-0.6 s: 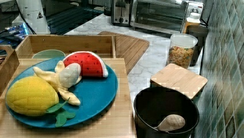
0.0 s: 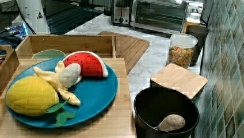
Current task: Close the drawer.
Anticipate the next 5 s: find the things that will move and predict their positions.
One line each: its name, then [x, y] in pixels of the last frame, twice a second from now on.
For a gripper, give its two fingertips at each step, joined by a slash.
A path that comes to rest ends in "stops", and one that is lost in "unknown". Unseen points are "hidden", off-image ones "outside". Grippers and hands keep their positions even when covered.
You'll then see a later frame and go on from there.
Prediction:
wooden drawer: [68, 53] [68, 53] [68, 53] [68, 53] [68, 53] [68, 53] [68, 53] [68, 54] [67, 56] [66, 59] [64, 67]
black robot gripper: outside outside [120, 9]/[124, 9] [114, 14]/[117, 15] [107, 20]/[110, 20] [97, 27]/[98, 28] [83, 36]/[84, 37] [76, 41]/[78, 43] [74, 44]/[75, 46] [73, 47]/[74, 48] [70, 53]/[72, 55]

